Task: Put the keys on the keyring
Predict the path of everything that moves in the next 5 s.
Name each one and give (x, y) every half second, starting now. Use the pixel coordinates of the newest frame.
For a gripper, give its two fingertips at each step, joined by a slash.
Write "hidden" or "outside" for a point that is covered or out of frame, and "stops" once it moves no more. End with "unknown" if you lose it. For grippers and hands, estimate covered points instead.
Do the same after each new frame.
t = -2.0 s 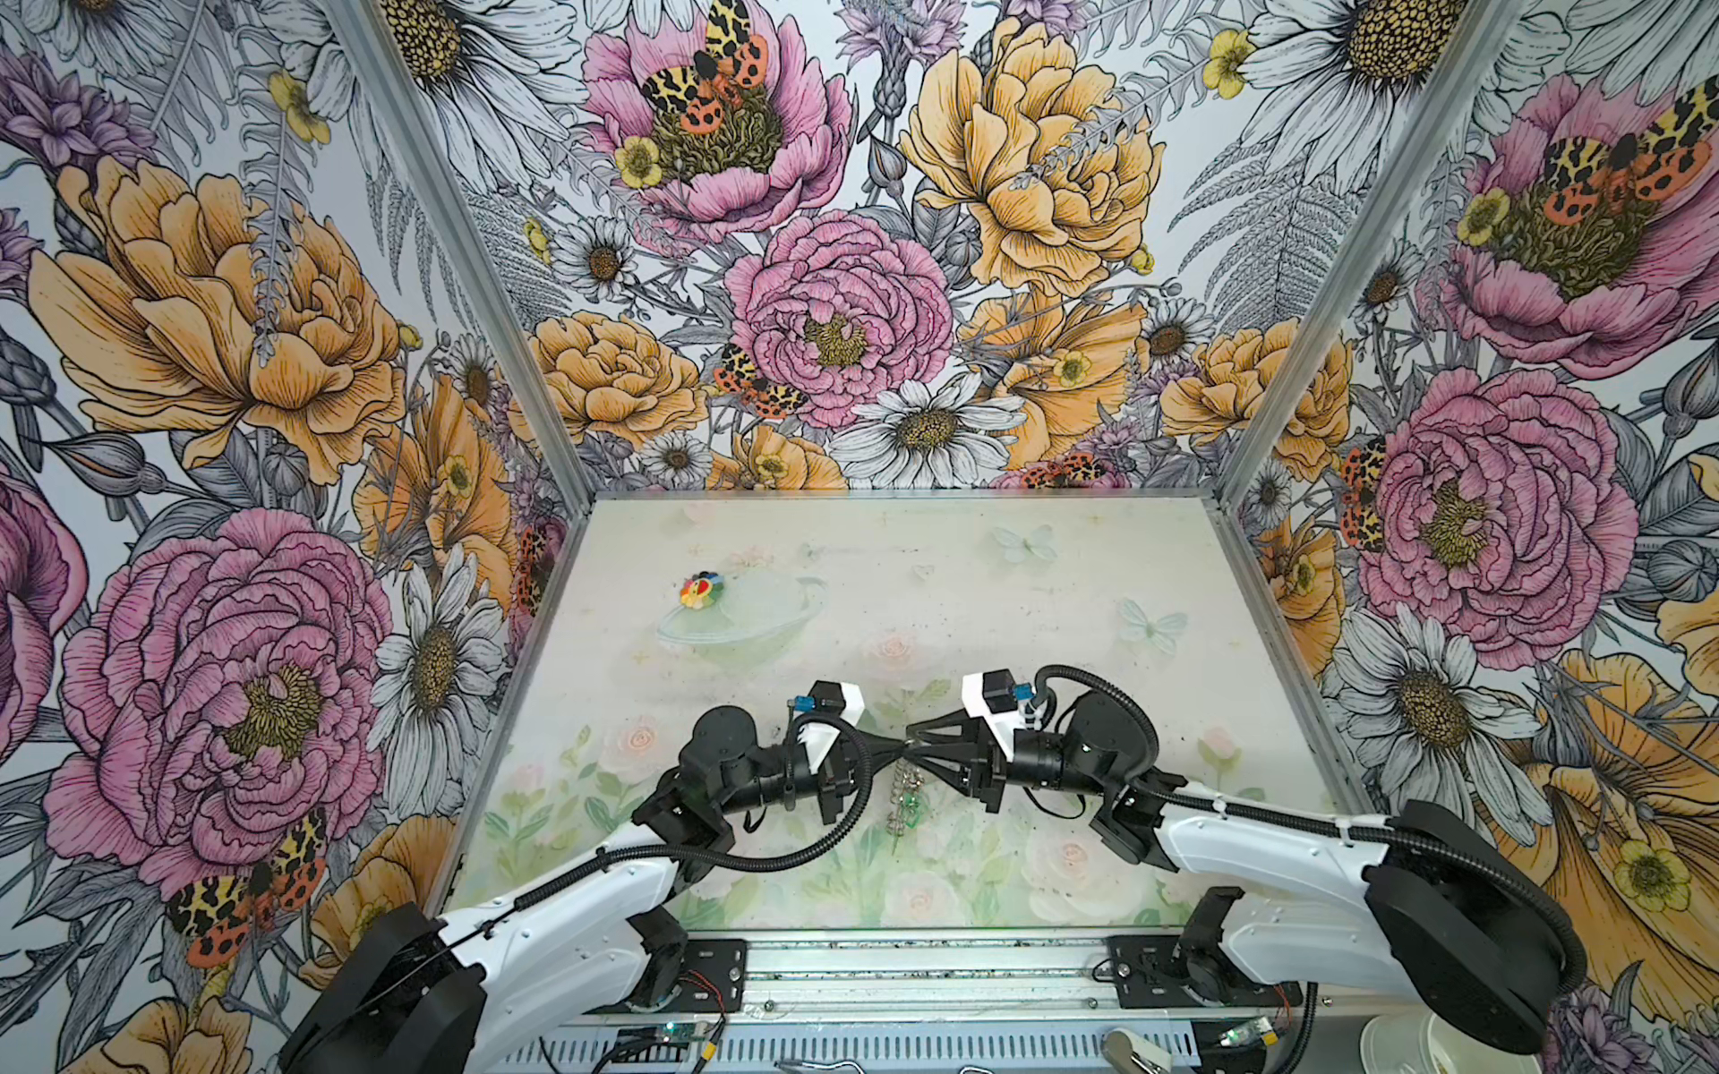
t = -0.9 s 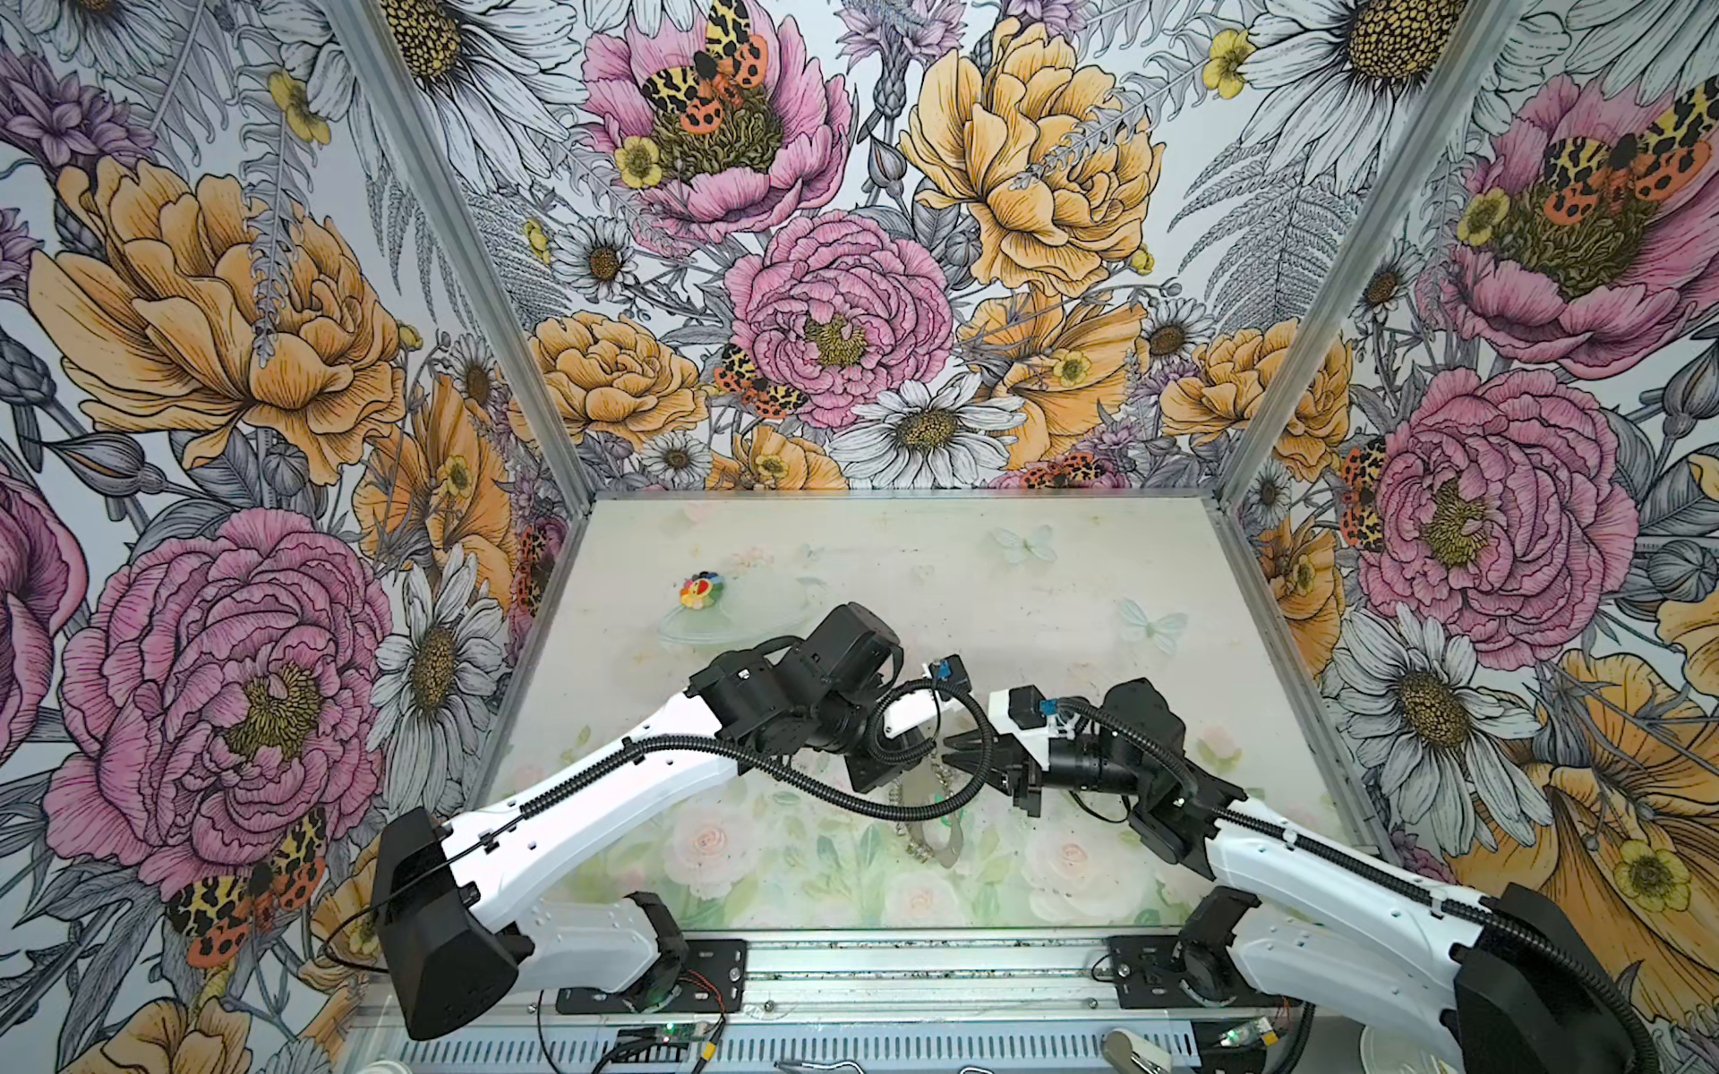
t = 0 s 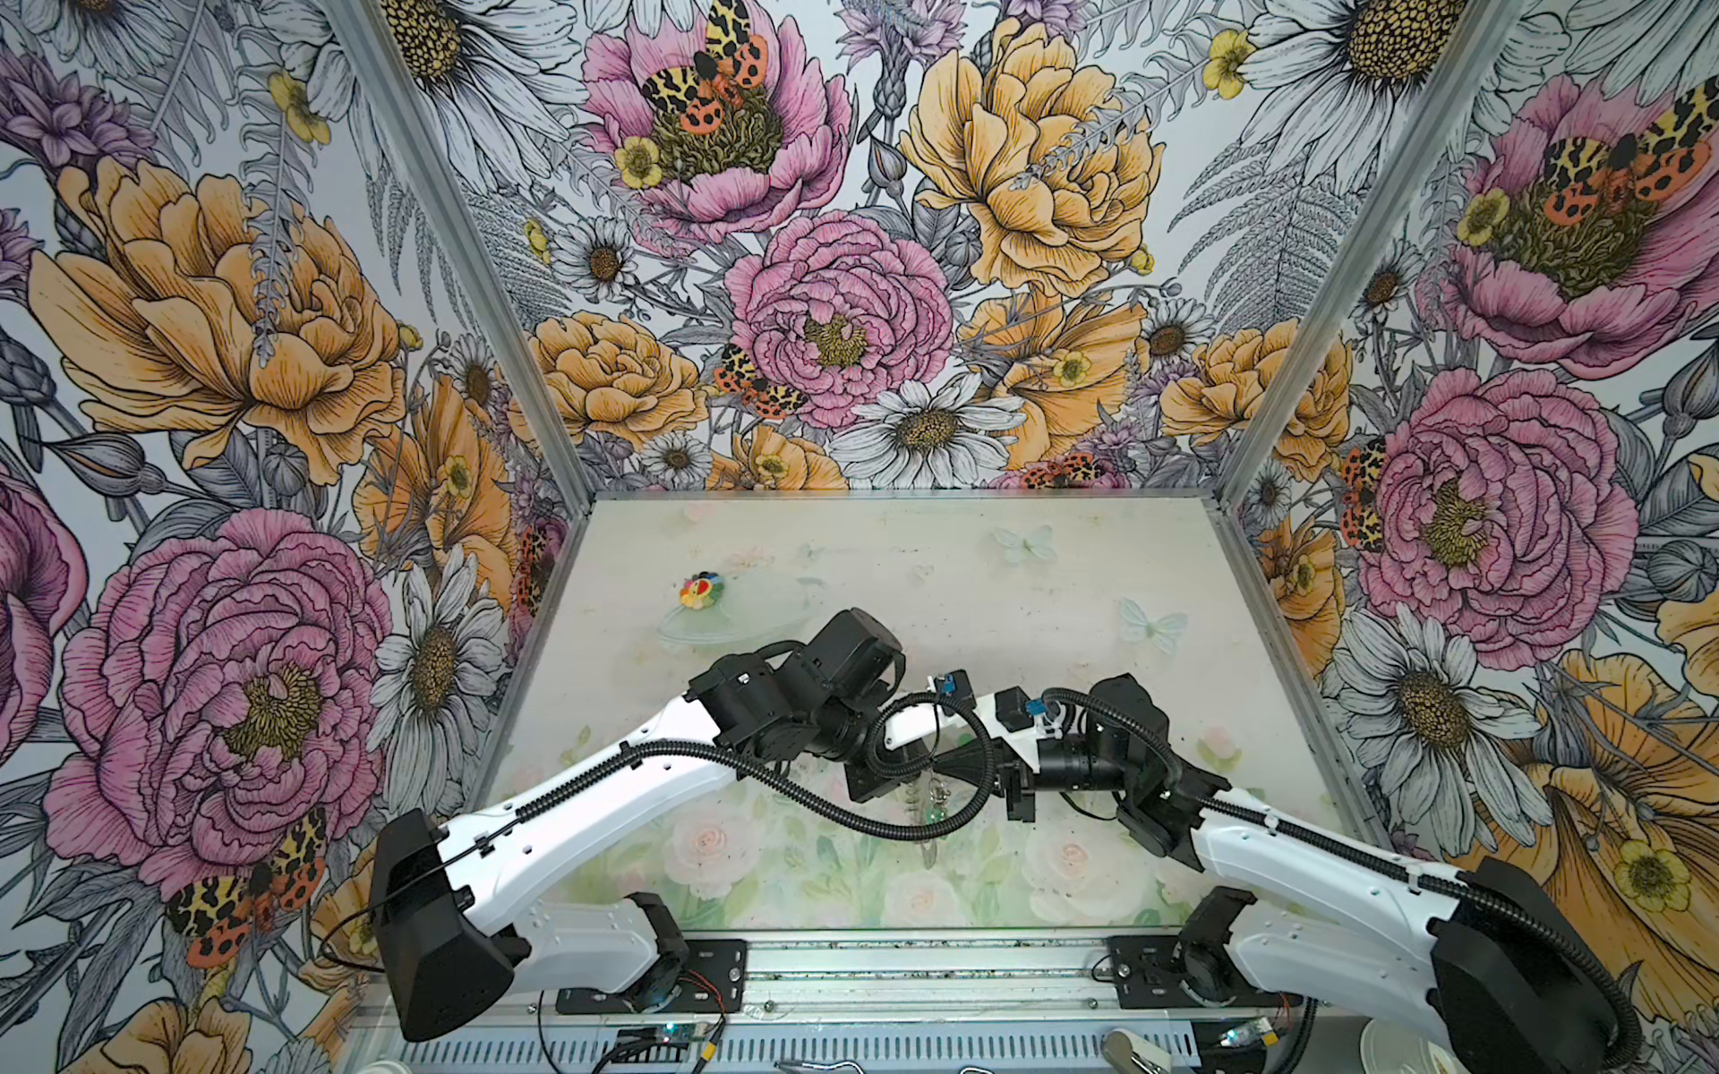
robot's left gripper: (929, 764)/(929, 764) (896, 730)/(904, 746) (912, 729)/(915, 740) (917, 738)/(919, 746) (919, 744)/(920, 744) (942, 720)/(942, 721) (930, 743)/(930, 744) (930, 759)/(930, 760) (932, 761)/(932, 761) (903, 722)/(911, 740) (914, 717)/(920, 731)
robot's right gripper: (933, 764)/(933, 763) (933, 736)/(933, 736) (925, 735)/(925, 734) (921, 742)/(921, 741) (923, 742)/(923, 742) (950, 743)/(953, 723) (947, 749)/(949, 736) (936, 760)/(936, 754) (929, 764)/(929, 763) (939, 736)/(939, 735) (937, 722)/(937, 722)

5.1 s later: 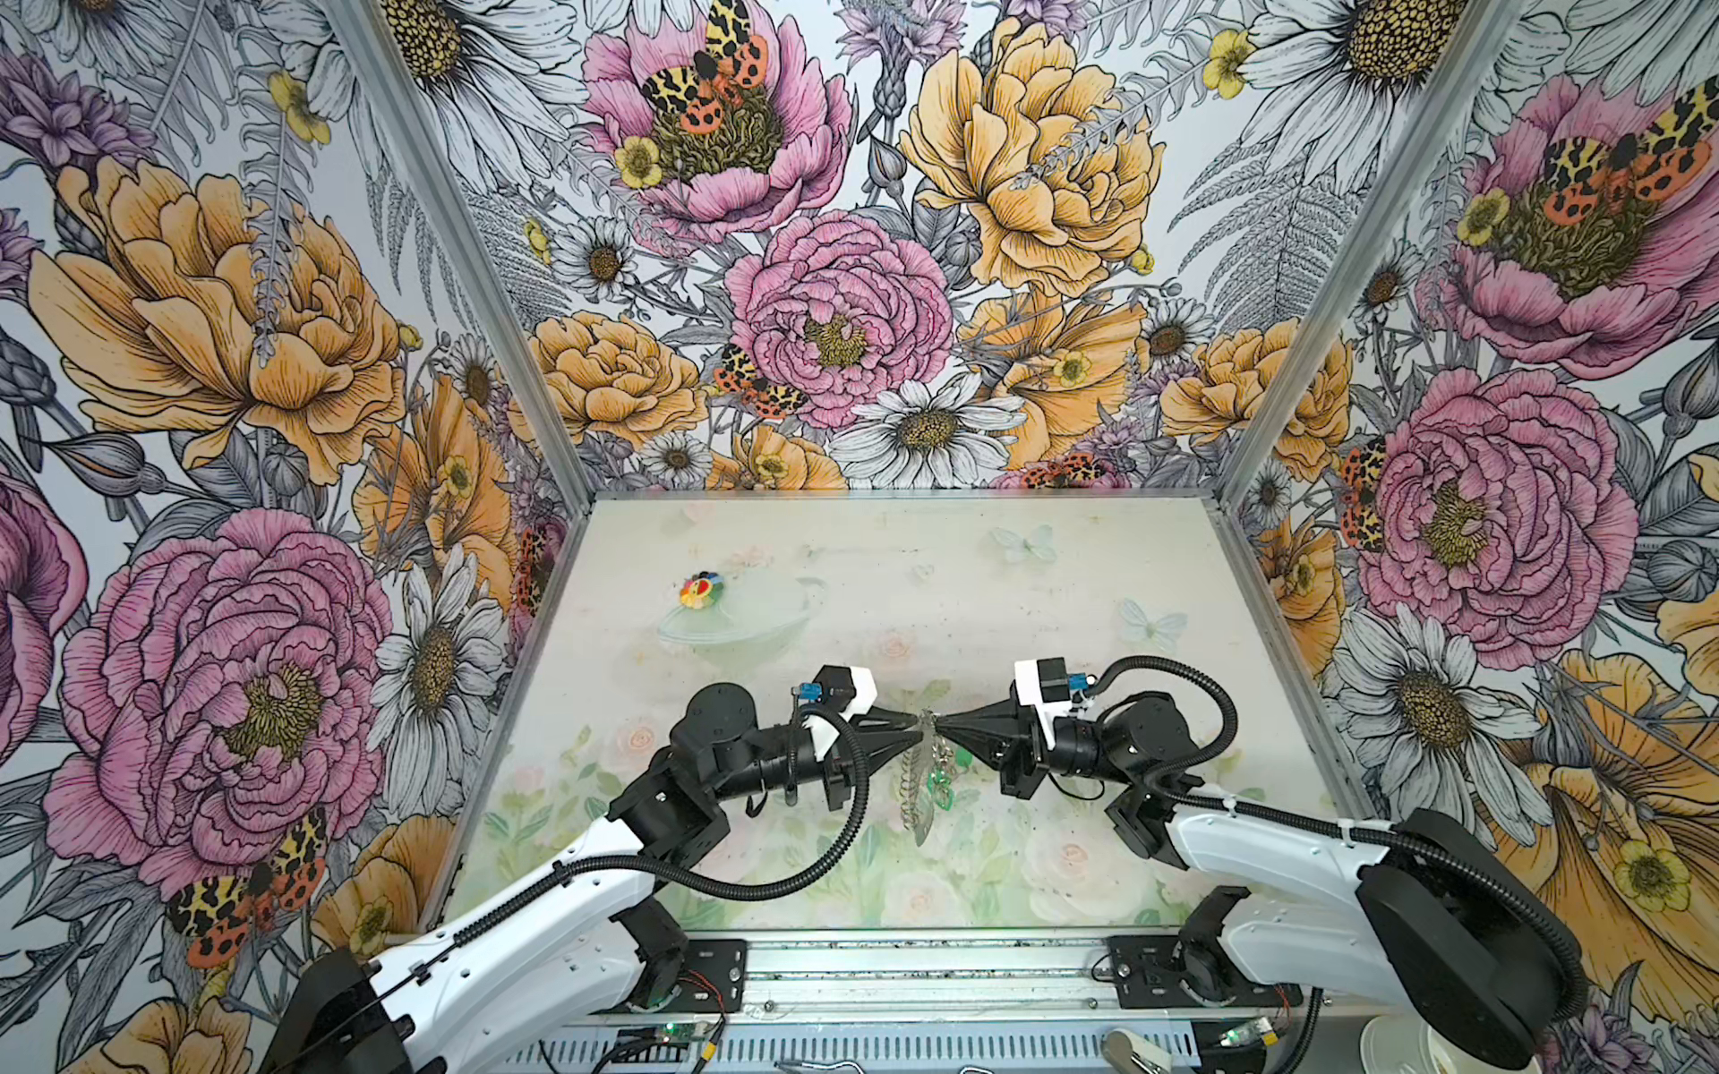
large metal keyring: (919, 781) (919, 779) (921, 775) (926, 775) (916, 785) (921, 770) (930, 748) (930, 797) stops
key with green tag: (940, 784) (935, 786) (928, 789) (933, 789) (930, 794) (943, 778) (961, 756) hidden hidden hidden (937, 795)
robot's left gripper: (916, 720)/(920, 734) (921, 729)/(923, 734) (923, 727)/(925, 734) (921, 722)/(926, 740) (917, 724)/(921, 739) (923, 736)/(923, 736) (937, 701)/(937, 701) (934, 741)/(934, 741) (927, 753)/(927, 753) stops
robot's right gripper: (938, 722)/(938, 721) (934, 731)/(933, 730) (933, 731)/(933, 730) (932, 729)/(932, 729) (929, 736)/(929, 736) (929, 737)/(929, 735) (962, 725)/(969, 703) (950, 738)/(953, 724) (940, 756)/(941, 748) stops

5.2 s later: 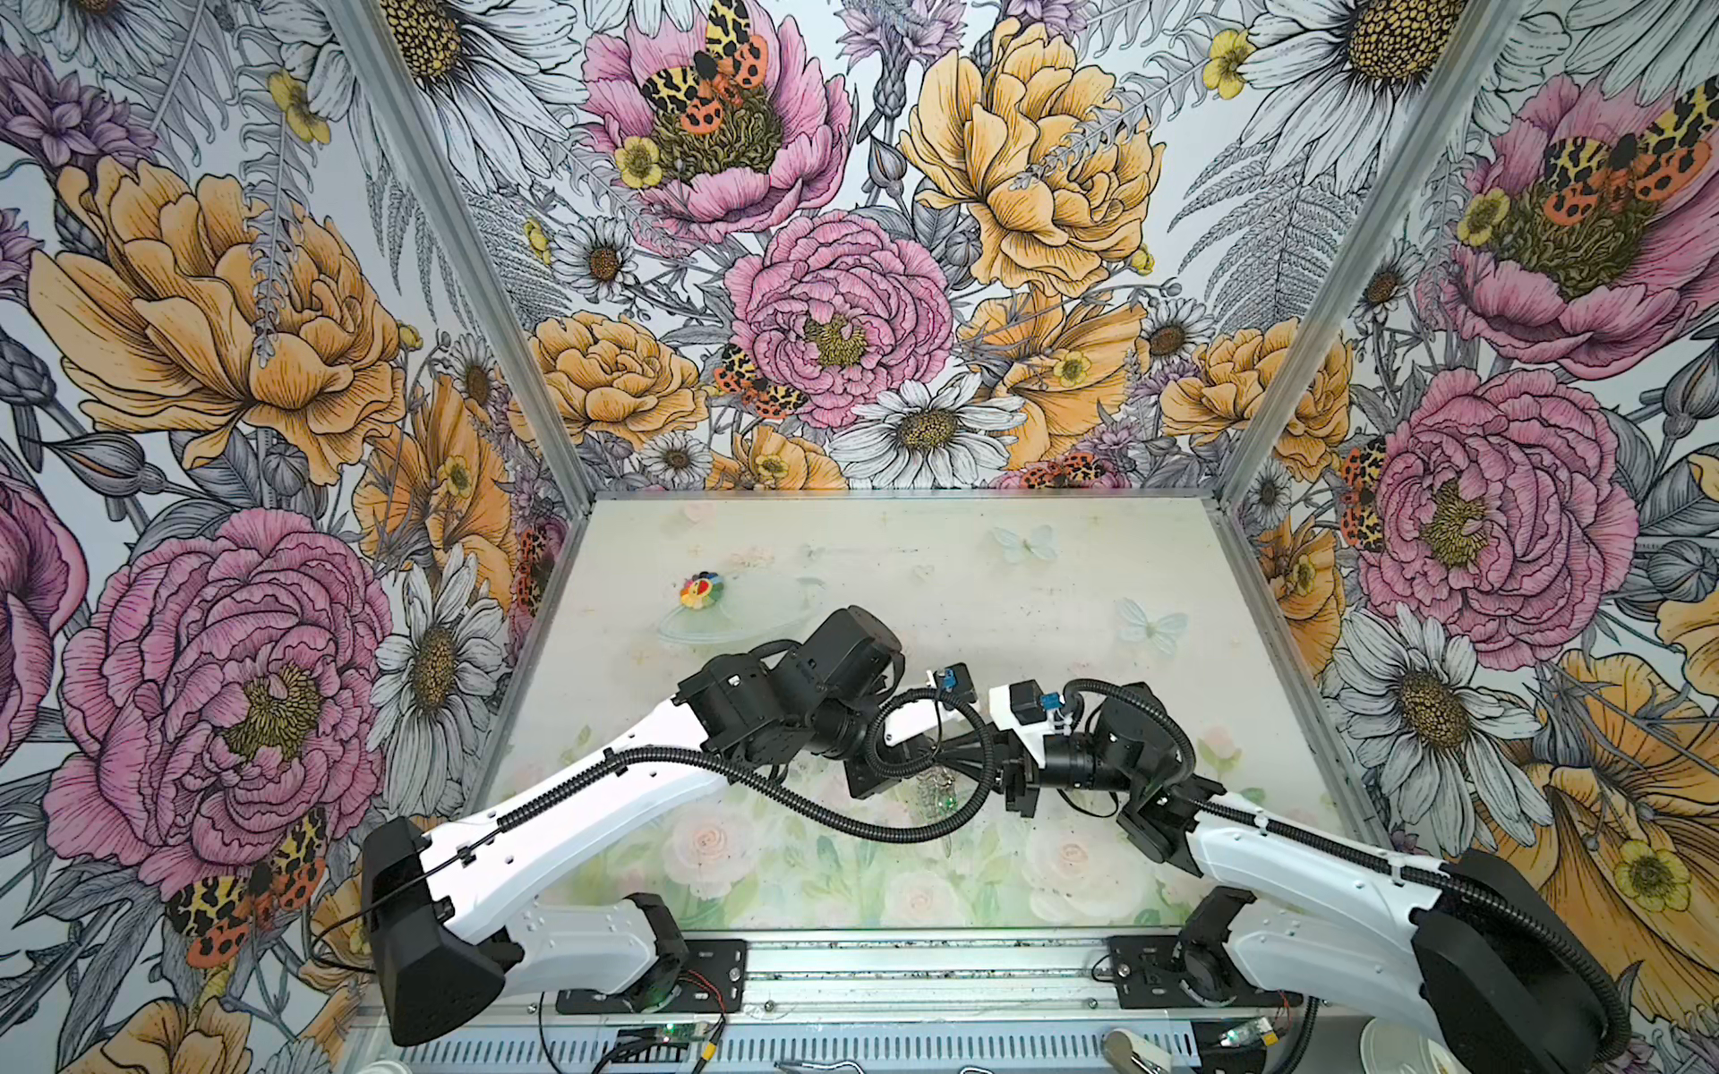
key with red tag: hidden (932, 778) (932, 763) (935, 765) (935, 776) (952, 759) (975, 765) hidden hidden hidden hidden
robot's left gripper: (928, 753)/(928, 753) (923, 732)/(928, 746) (910, 709)/(915, 724) (920, 732)/(923, 749) (924, 738)/(925, 743) (929, 725)/(929, 725) (946, 740)/(946, 740) stops

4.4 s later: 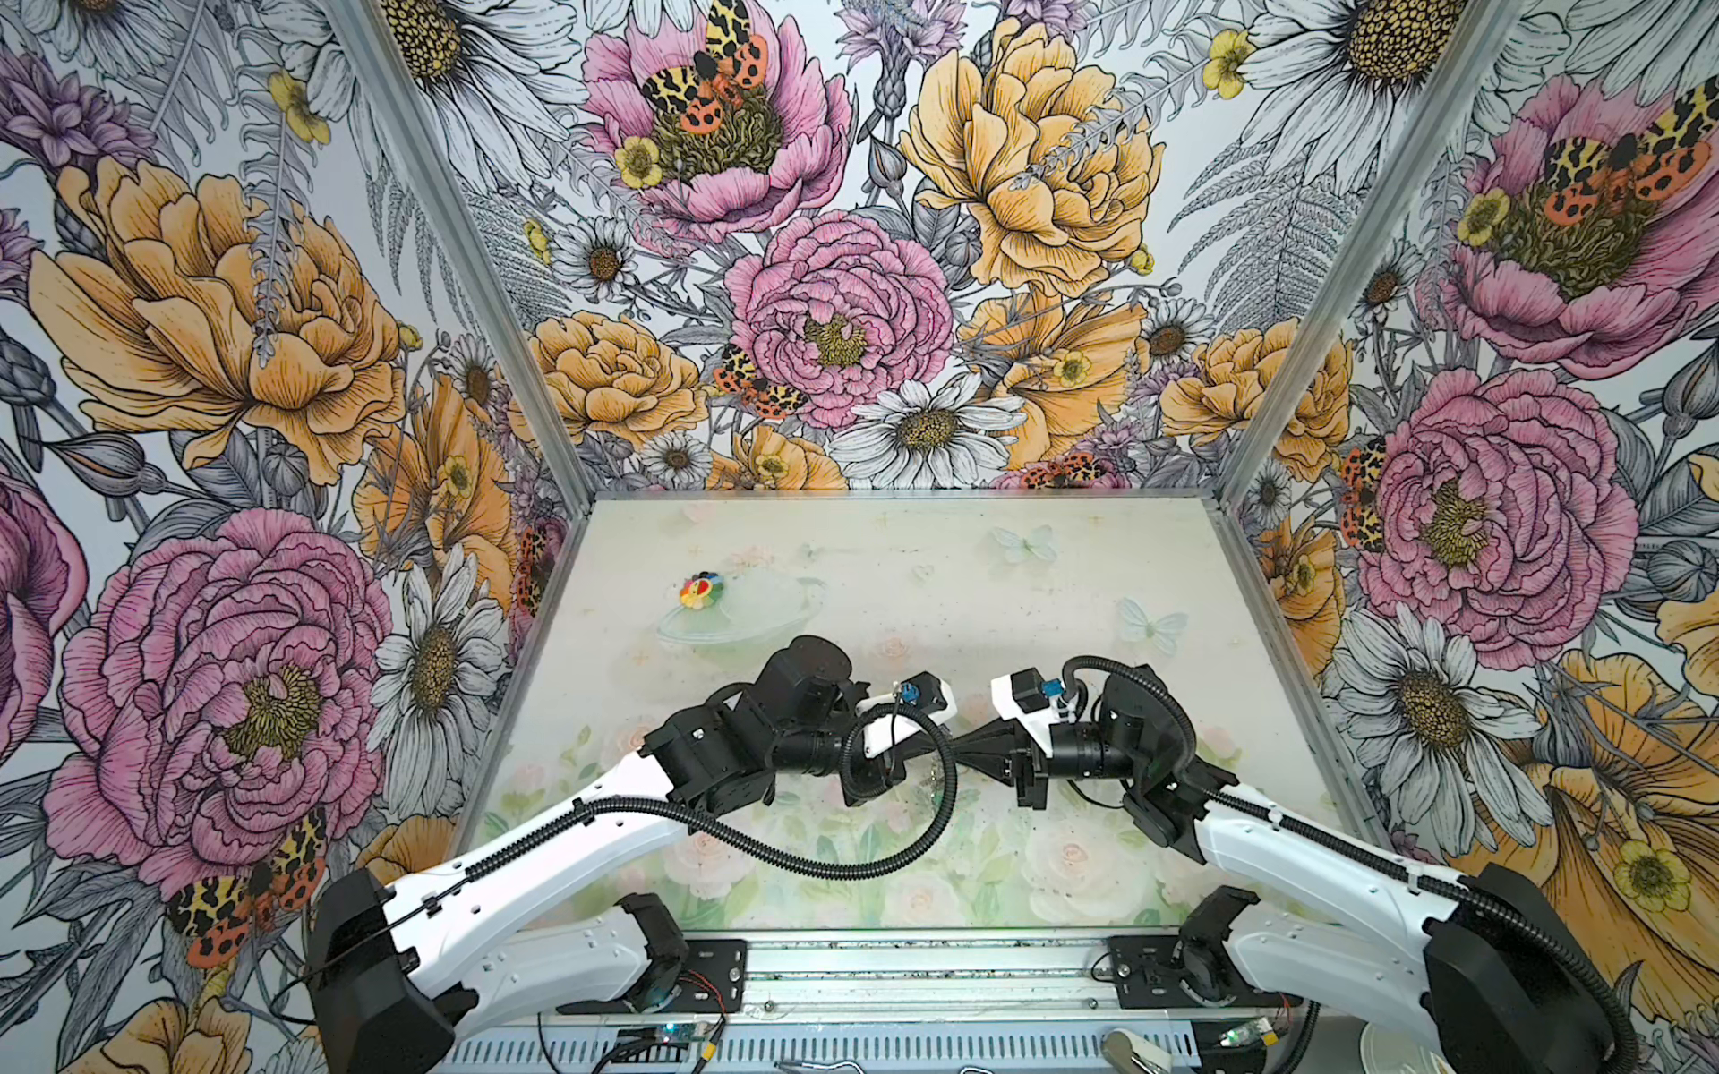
key with green tag: hidden hidden hidden (947, 800) (937, 803) (950, 799) (949, 793) (944, 795) (940, 791) (940, 765) (938, 762)

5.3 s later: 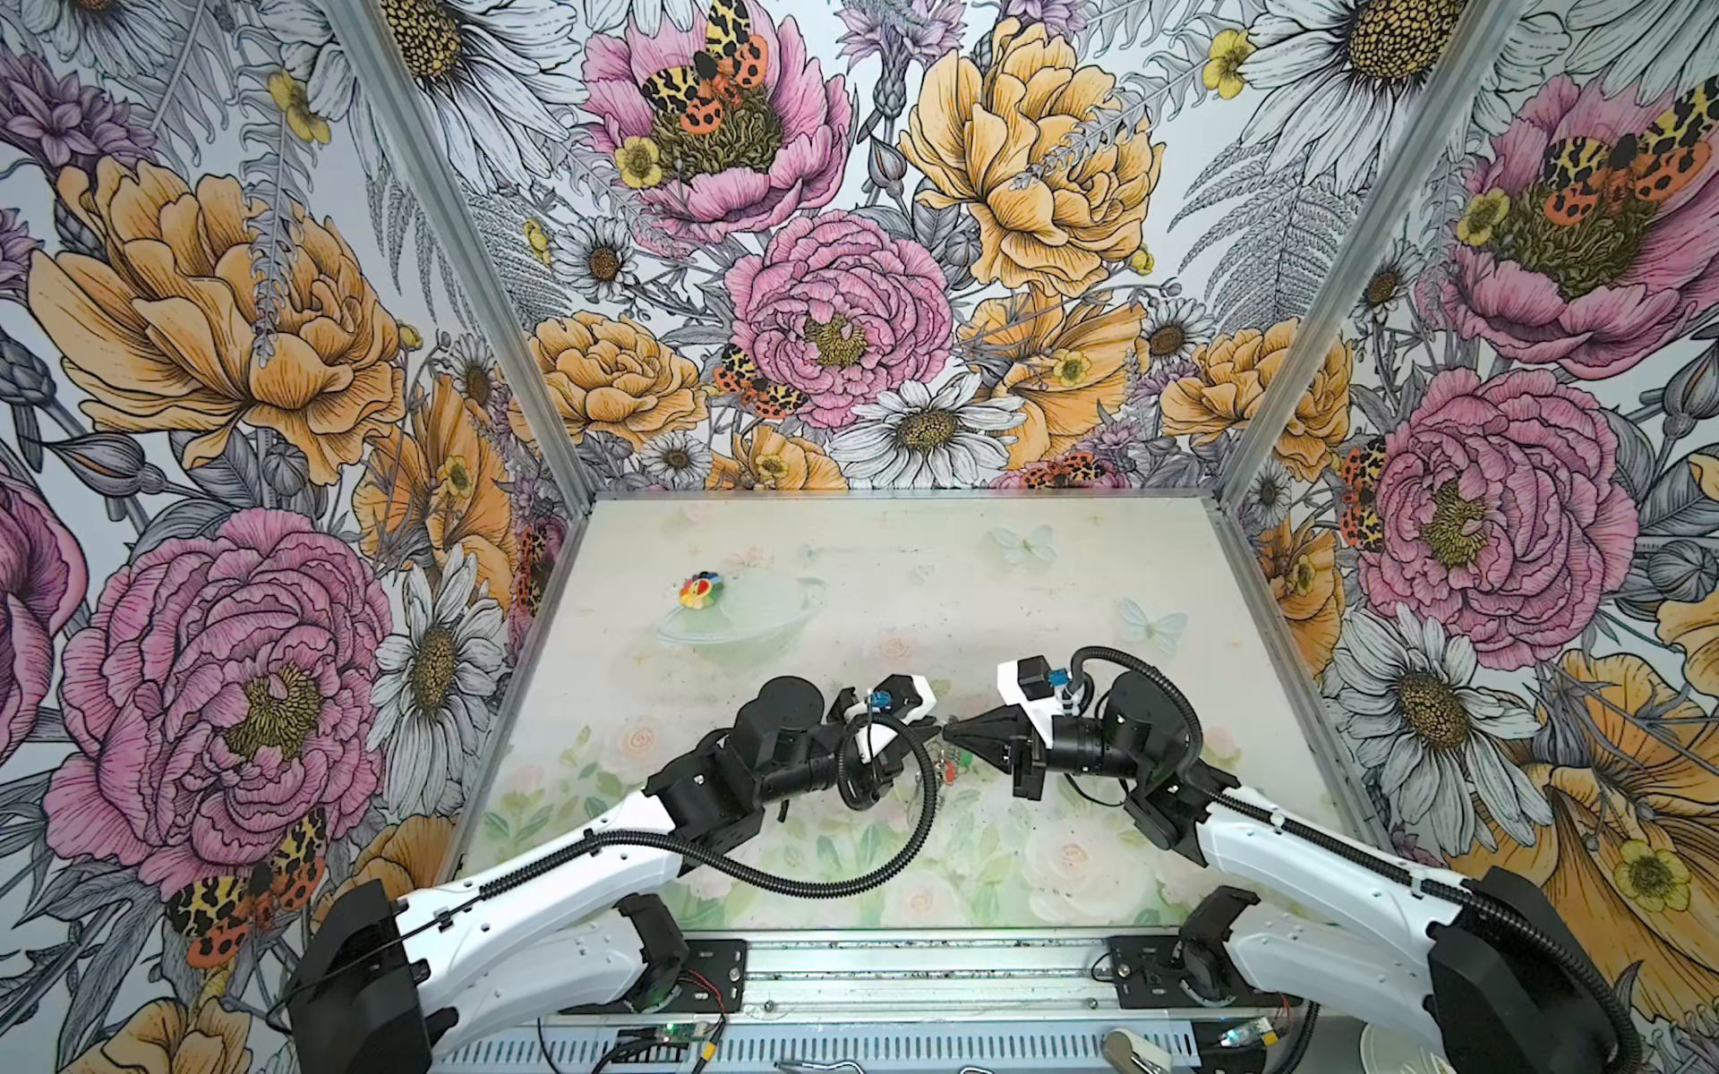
large metal keyring: (916, 760) (927, 763) (929, 781) (937, 785) (932, 788) (931, 789) (923, 781) (894, 749) (877, 751) stops
key with green tag: (937, 760) (937, 773) (935, 800) (950, 792) (952, 795) (948, 800) (938, 791) (907, 754) (886, 754) stops
key with red tag: (948, 771) (933, 771) (940, 773) (949, 771) (950, 771) (948, 773) (937, 767) (899, 744) (884, 744) stops
robot's left gripper: (933, 721)/(936, 728) (929, 727)/(933, 737) (933, 739)/(935, 745) (929, 735)/(932, 744) (934, 739)/(935, 743) (936, 744)/(936, 745) (927, 733)/(927, 734) (877, 710)/(878, 711) (857, 714)/(857, 714) stops
robot's right gripper: (943, 732)/(943, 732) (944, 733)/(944, 733) (944, 740)/(944, 740) (944, 743)/(944, 742) (942, 744)/(942, 744) (942, 744)/(942, 743) (947, 747)/(947, 731) (969, 686)/(979, 679) (969, 749)/(981, 750) (971, 769)/(984, 773) (962, 763)/(976, 768)

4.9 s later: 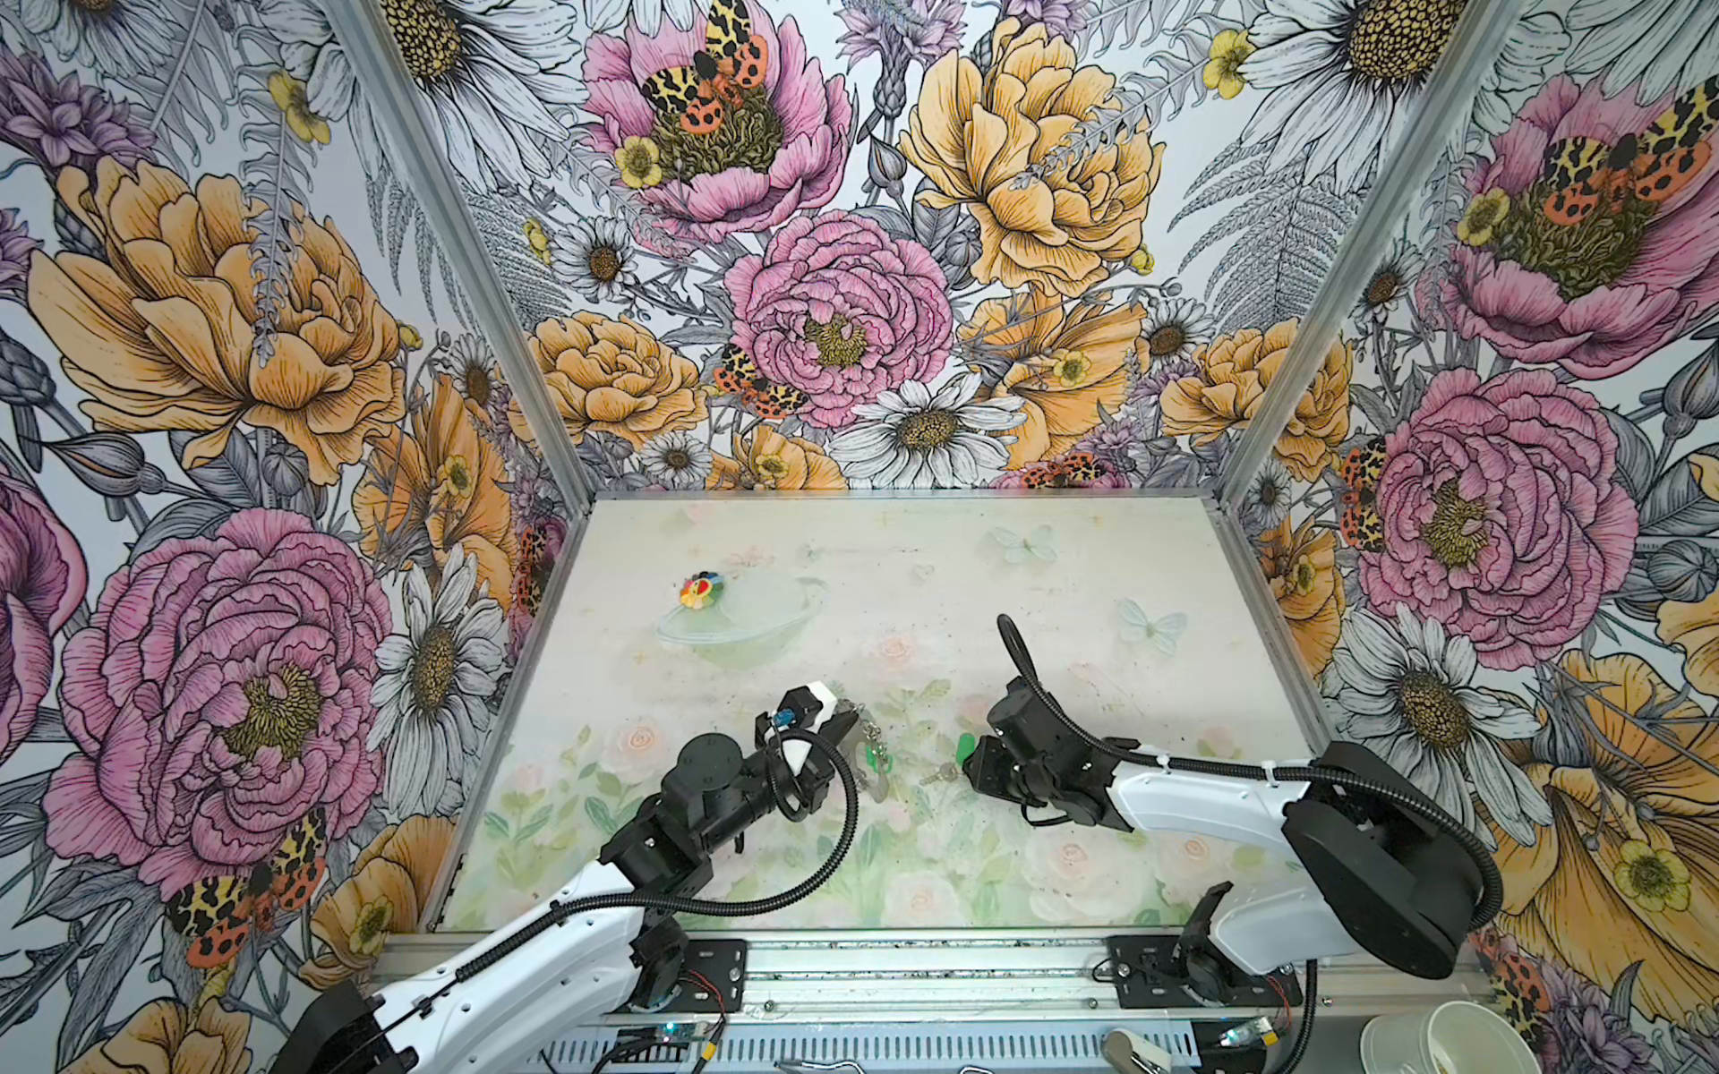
large metal keyring: (870, 752) (870, 752) (875, 758) (883, 769) (891, 780) (900, 793) (909, 808) (918, 824) (918, 825) (900, 767) (861, 734)
key with green tag: (876, 757) (876, 759) (880, 767) (888, 778) (897, 790) (903, 804) (908, 819) (914, 834) (911, 836) (905, 778) (875, 735)
second key with green tag: (964, 752) (964, 752) hidden hidden hidden hidden hidden (937, 795) (942, 792) hidden hidden
key with red tag: (878, 744) (882, 751) (887, 760) (894, 769) (900, 778) (908, 790) (918, 804) (928, 819) (929, 824) (906, 765) (866, 721)
robot's left gripper: (854, 714)/(854, 715) (854, 715)/(854, 715) (852, 716)/(852, 717) (864, 725)/(864, 725) (887, 748)/(888, 748) (901, 745)/(901, 745) (915, 761)/(915, 761) (913, 784)/(913, 784) (916, 795)/(916, 795) (888, 734)/(888, 734) (845, 700)/(845, 700)
robot's right gripper: (966, 766)/(982, 770) (961, 762)/(971, 765) (960, 757)/(960, 758) (967, 744)/(968, 744) (971, 708)/(971, 708) (964, 723)/(964, 722) (955, 732)/(955, 731) (945, 763)/(945, 762) (944, 777)/(944, 776) (964, 728)/(965, 728) (977, 764)/(978, 764)

